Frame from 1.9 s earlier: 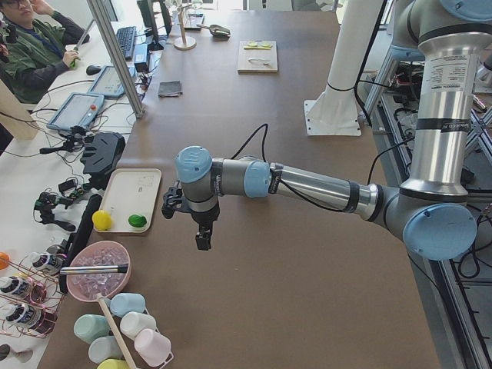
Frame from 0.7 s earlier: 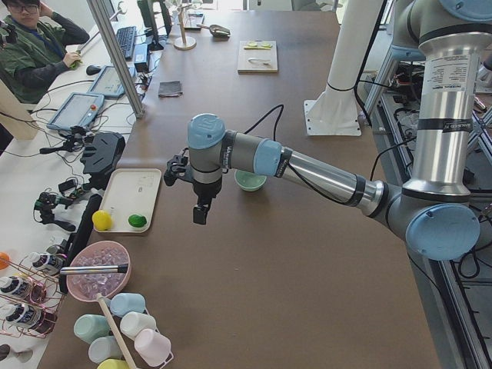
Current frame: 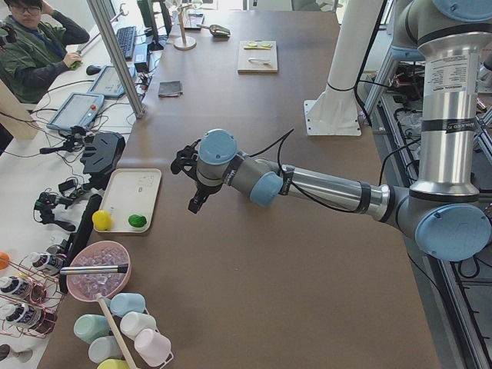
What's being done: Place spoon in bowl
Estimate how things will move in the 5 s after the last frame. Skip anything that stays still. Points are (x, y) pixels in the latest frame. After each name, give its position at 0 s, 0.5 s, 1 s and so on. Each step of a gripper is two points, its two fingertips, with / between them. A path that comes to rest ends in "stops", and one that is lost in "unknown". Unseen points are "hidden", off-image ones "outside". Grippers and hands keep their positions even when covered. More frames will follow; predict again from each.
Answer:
green bowl: hidden hidden hidden (251, 178) (249, 154) (246, 130) (246, 114) (247, 111) (248, 107) stops
robot's left gripper: (198, 208)/(213, 186) (225, 202)/(234, 181) (243, 201)/(249, 181) (247, 194)/(251, 183) (243, 173)/(243, 172) (239, 133)/(240, 132) (247, 115)/(247, 114) (245, 116)/(246, 113) (225, 123)/(228, 109) (196, 161)/(206, 143) (194, 178)/(205, 160)
robot's right gripper: (254, 8)/(253, 2) (252, 24)/(253, 18) (254, 38)/(256, 31) (255, 40)/(256, 33) (255, 40)/(256, 33) (254, 40)/(256, 34) (254, 40)/(256, 34) (254, 40)/(255, 34) (254, 41)/(256, 35) (254, 49)/(258, 43) (255, 58)/(258, 53)

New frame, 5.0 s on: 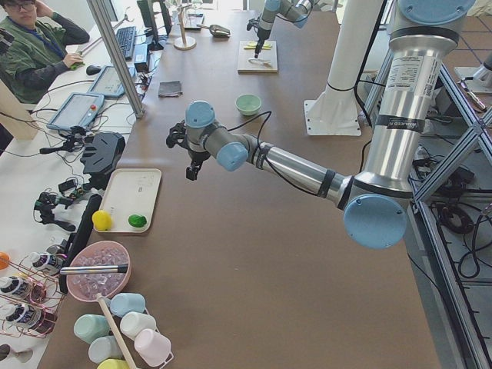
white spoon: (260, 61) (260, 61) (260, 61) (260, 61) (256, 69) (252, 78) (248, 89) (244, 99) stops
robot's left gripper: (194, 178)/(205, 160) (195, 180)/(206, 161) (195, 180)/(206, 161) (195, 180)/(206, 161) (196, 180)/(207, 161) (196, 179)/(207, 161) (197, 181)/(208, 162) (197, 181)/(208, 162) (197, 182)/(208, 163) (195, 187)/(207, 169) (185, 208)/(199, 188)
robot's right gripper: (255, 58)/(258, 53) (255, 62)/(258, 57) (256, 63)/(258, 60) (257, 62)/(257, 61) (250, 69)/(251, 68) (246, 81)/(247, 80) (240, 95)/(242, 94) (237, 96)/(243, 91) (231, 79)/(239, 71) (235, 47)/(236, 38) (243, 21)/(241, 13)

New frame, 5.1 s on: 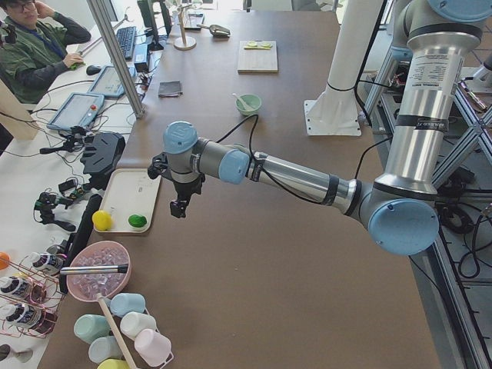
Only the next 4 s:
robot's left gripper: (184, 215)/(198, 194) (202, 247)/(214, 223) (220, 268)/(230, 242) (220, 264)/(230, 239) (218, 261)/(229, 236) (216, 258)/(227, 233) stops
robot's right gripper: (247, 15)/(245, 7) (260, 4)/outside (265, 6)/outside (265, 6)/outside (265, 6)/(265, 0) (265, 7)/(265, 1) (265, 8)/(265, 2) stops

